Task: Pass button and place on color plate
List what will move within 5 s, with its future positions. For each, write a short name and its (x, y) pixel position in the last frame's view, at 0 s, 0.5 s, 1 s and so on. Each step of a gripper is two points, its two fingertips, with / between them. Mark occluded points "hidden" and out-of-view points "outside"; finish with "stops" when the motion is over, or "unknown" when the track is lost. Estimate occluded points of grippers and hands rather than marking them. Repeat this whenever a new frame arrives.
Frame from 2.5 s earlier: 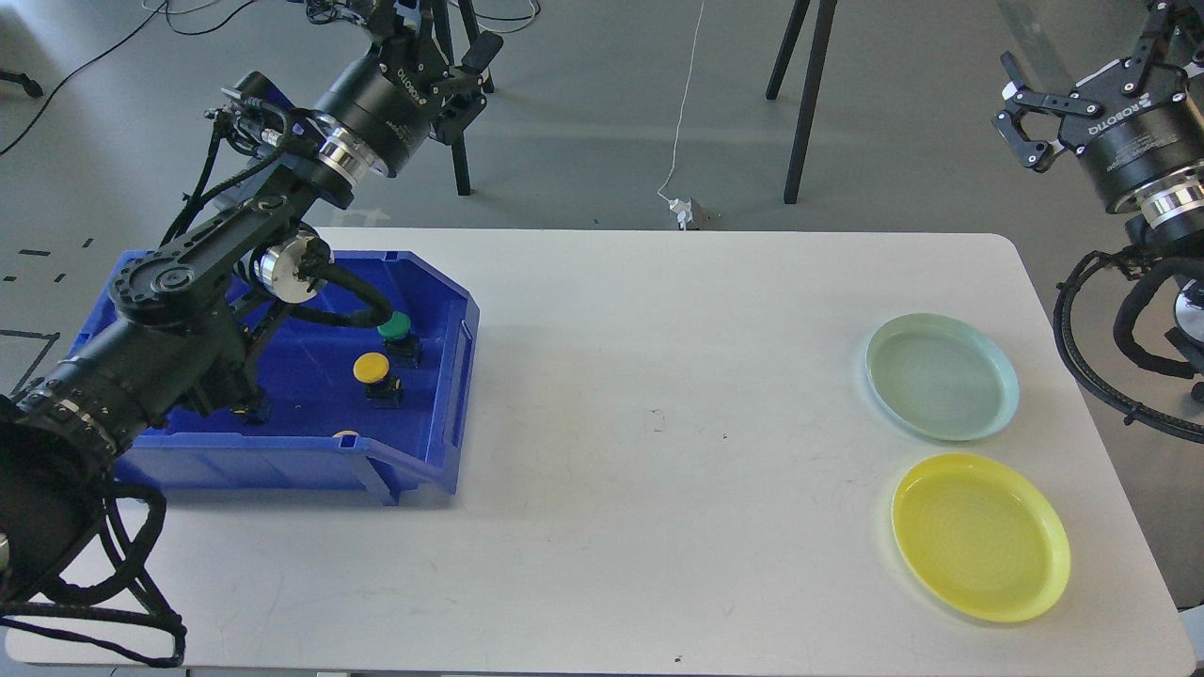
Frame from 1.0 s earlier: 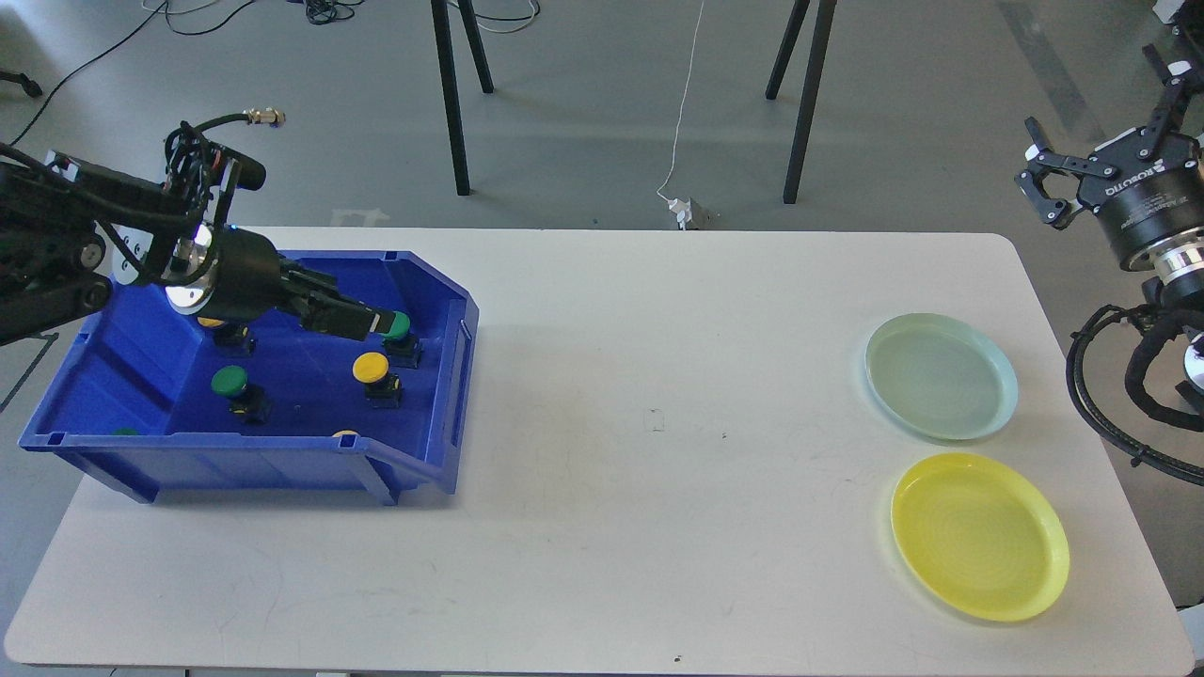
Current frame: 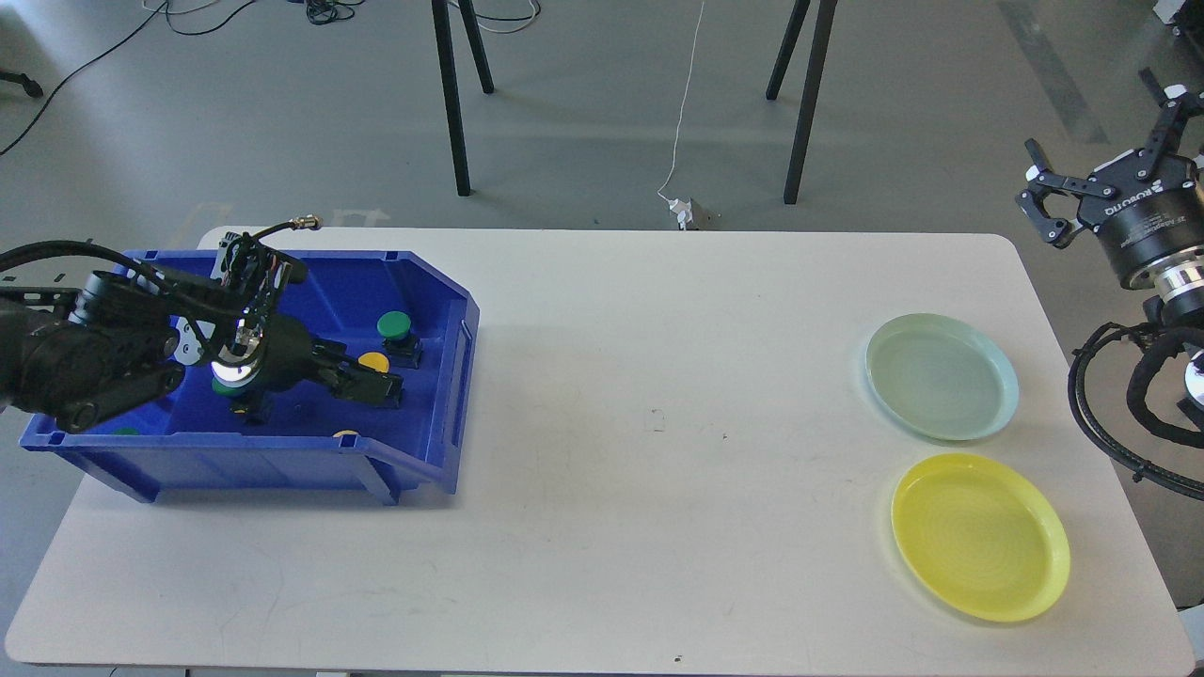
yellow push button: (376, 380) (376, 380) (379, 378) (377, 356) (363, 319) (349, 281) (474, 219) (670, 221) (715, 222) (715, 220) (713, 207)
robot's left gripper: (382, 382)/(328, 354) (387, 380)/(338, 357) (386, 385)/(351, 370) (385, 369)/(363, 359) (373, 373)/(370, 371) (334, 280)/(331, 279) (586, 137)/(584, 141) (688, 203)/(686, 208) stops
robot's right gripper: (1142, 75)/(1037, 137) (1137, 96)/(1035, 157) (1137, 103)/(1035, 163) (1136, 112)/(1035, 171) (1138, 116)/(1037, 174) (1141, 115)/(1039, 173) outside/(1114, 133) (974, 136)/(906, 222) (813, 146)/(759, 239) (792, 157)/(740, 253) (763, 174)/(736, 226)

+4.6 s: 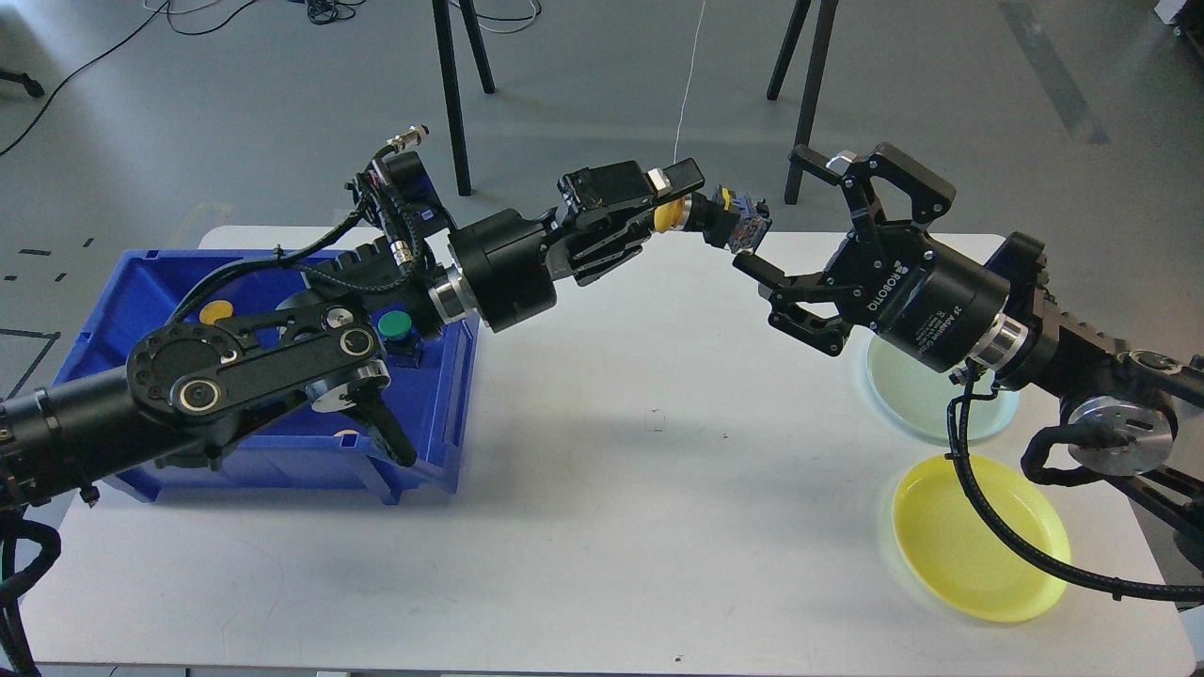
yellow push button: (715, 220) (713, 206) (711, 203) (711, 203) (818, 291) (934, 386) (1016, 500) (991, 514) (977, 530) stops
robot's left gripper: (688, 199)/(687, 203) (689, 197)/(687, 202) (689, 204)/(687, 209) (685, 179)/(672, 223) (680, 163)/(668, 214) (676, 155)/(666, 208) (678, 152)/(667, 205) (502, 42)/(501, 102) (340, 235)/(296, 238) (243, 362)/(187, 345) (262, 366)/(207, 352)
robot's right gripper: (785, 160)/(738, 246) (759, 177)/(737, 220) (746, 195)/(740, 206) (744, 200)/(741, 205) (771, 198)/(769, 201) (970, 370)/(968, 372) (1054, 516)/(1035, 526) (1052, 520)/(987, 552) (1090, 454)/(1005, 496) (1200, 161)/(1090, 235) (1190, 204)/(1088, 276)

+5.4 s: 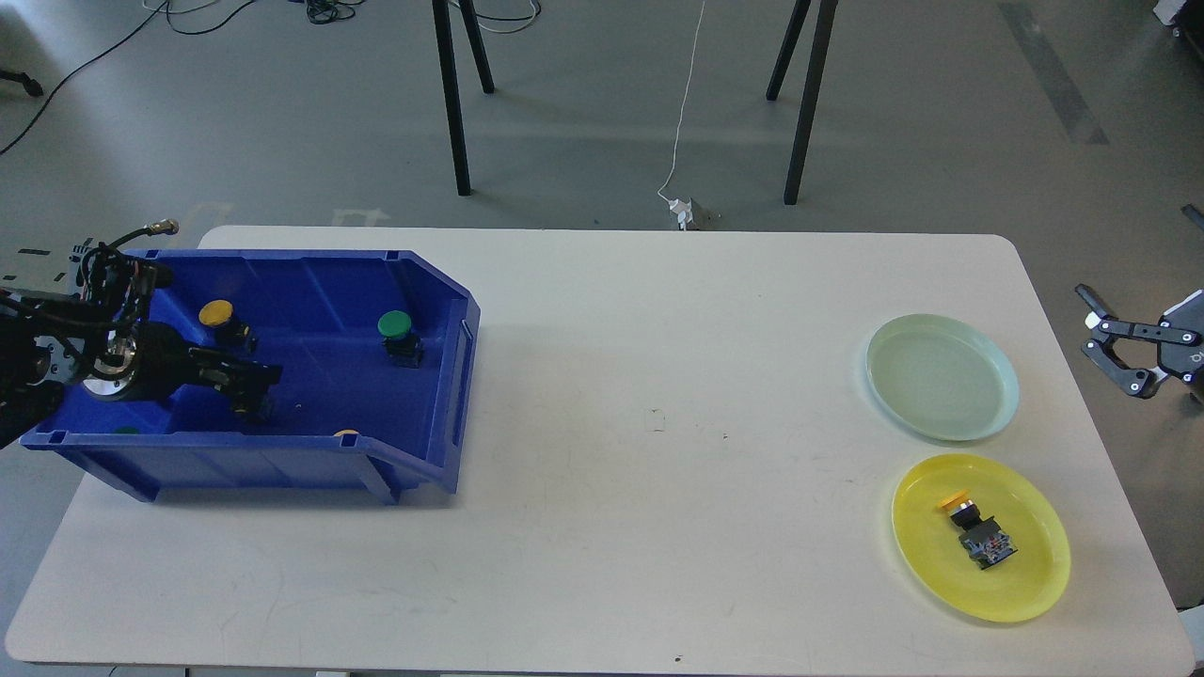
green push button: (239, 393) (245, 397) (248, 399) (261, 344) (406, 183) (642, 215) (660, 216) stops
robot's left gripper: (263, 375)/(210, 361) (249, 380)/(208, 369) (239, 384)/(218, 378) (228, 344)/(215, 341) (387, 145)/(380, 150) (625, 200)/(620, 210) stops
robot's right gripper: (1187, 212)/(1087, 283) (1184, 232)/(1087, 301) (1184, 241)/(1088, 310) (1184, 245)/(1088, 314) (1157, 239)/(1070, 314) (961, 169)/(897, 258) (724, 206)/(691, 296) (705, 185)/(670, 274) (700, 173)/(669, 242) (681, 186)/(661, 231) (666, 208)/(663, 215)

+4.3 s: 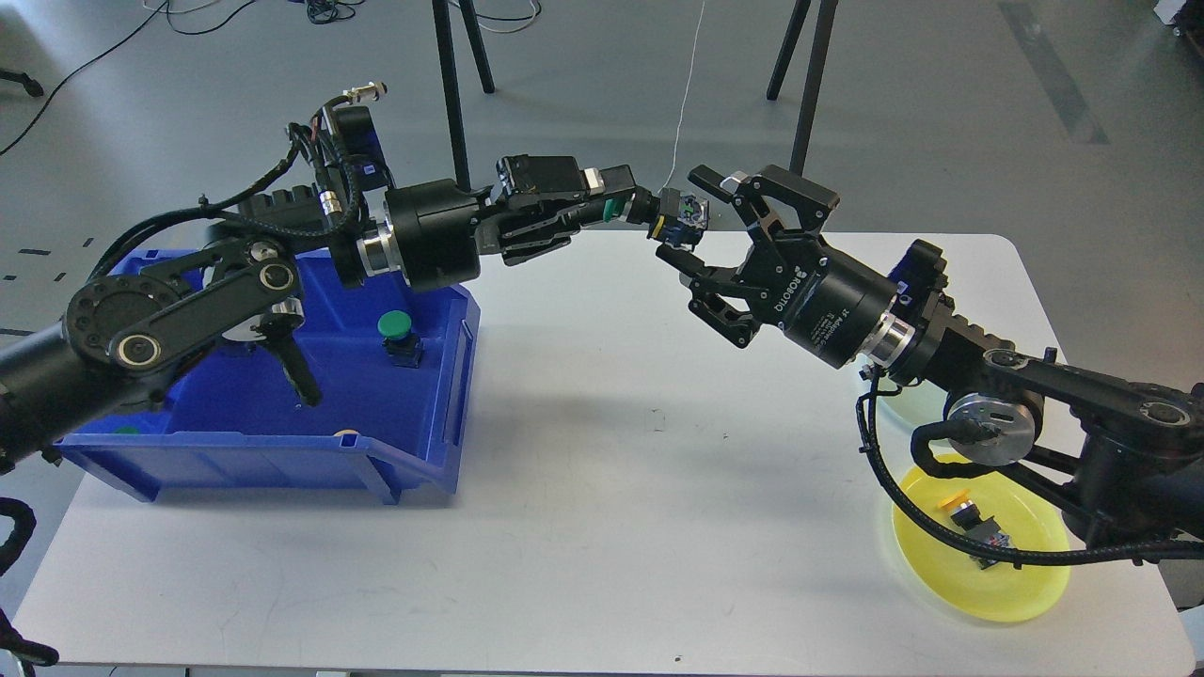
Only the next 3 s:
green push button: (658, 214) (656, 215) (654, 216) (791, 248) (992, 300) (977, 356) (963, 382)
robot's left gripper: (622, 198)/(617, 208) (621, 196)/(616, 207) (620, 187)/(605, 225) (615, 174)/(602, 218) (613, 169)/(601, 215) (613, 169)/(602, 215) (579, 148)/(571, 204)
robot's right gripper: (689, 179)/(662, 240) (668, 206)/(664, 215) (664, 214)/(663, 216) (774, 189)/(773, 191) (999, 303)/(997, 304) (997, 360)/(955, 378) (1013, 331)/(937, 362)

